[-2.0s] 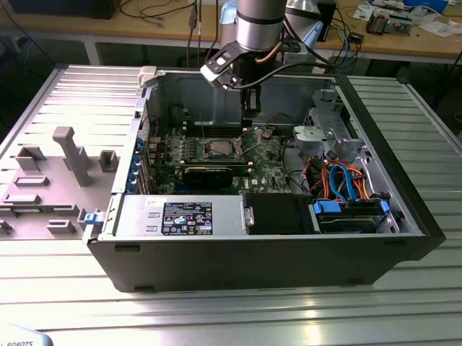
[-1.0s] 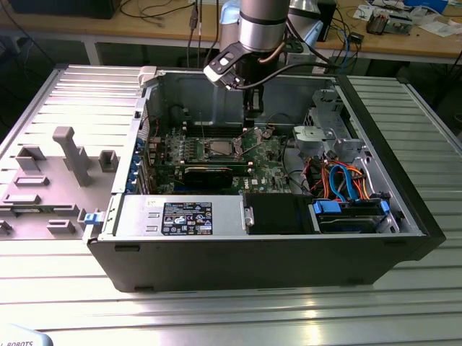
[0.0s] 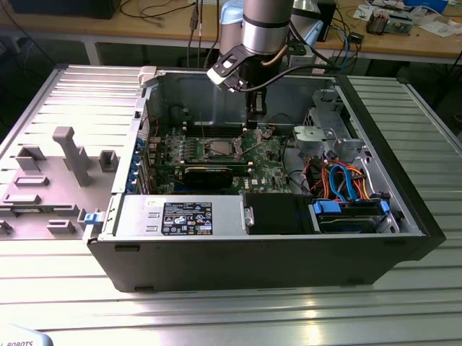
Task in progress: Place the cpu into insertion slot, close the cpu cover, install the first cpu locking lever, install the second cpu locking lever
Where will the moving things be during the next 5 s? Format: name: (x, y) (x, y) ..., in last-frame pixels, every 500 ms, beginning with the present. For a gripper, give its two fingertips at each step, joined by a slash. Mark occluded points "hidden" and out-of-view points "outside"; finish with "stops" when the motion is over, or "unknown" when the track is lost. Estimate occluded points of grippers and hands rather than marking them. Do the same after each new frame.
gripper: (251, 128)/(251, 128) (251, 128)/(251, 128) (252, 128)/(251, 128) (252, 128)/(252, 128) (252, 128)/(252, 128) (254, 129)/(254, 129) (260, 130)/(260, 130) (266, 131)/(266, 131) (269, 133)/(269, 133) (269, 136)/(269, 136) (267, 137)/(267, 137)

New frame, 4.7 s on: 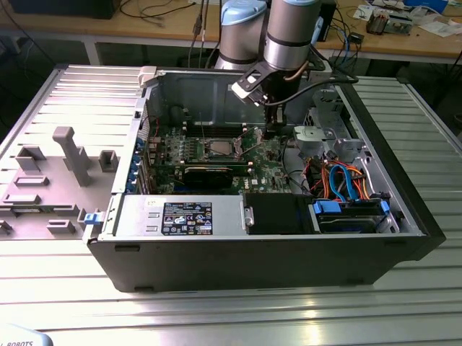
gripper: (268, 137)/(268, 137) (266, 137)/(266, 137) (266, 137)/(266, 137) (265, 137)/(265, 137) (264, 137)/(264, 137) (261, 137)/(261, 137) stops

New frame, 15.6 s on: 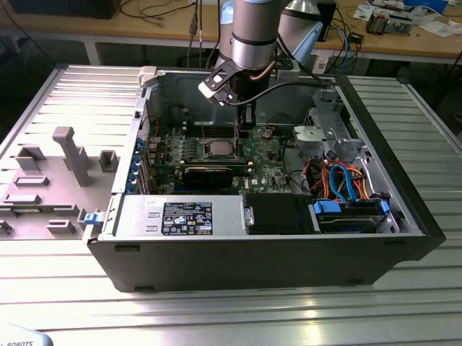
metal CPU socket cover: (237, 137) (233, 139) (230, 142) (226, 144) (222, 147) stops

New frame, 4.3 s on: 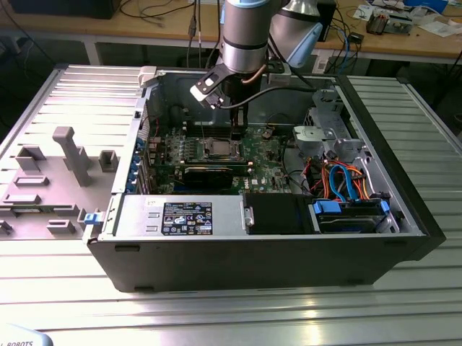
gripper: (236, 139)/(236, 139) (236, 139)/(236, 139) (235, 140)/(235, 139) (231, 140)/(231, 140) (228, 141)/(228, 140) (227, 141)/(227, 141) (226, 141)/(226, 141) (225, 141)/(225, 141) (223, 141)/(223, 141) stops

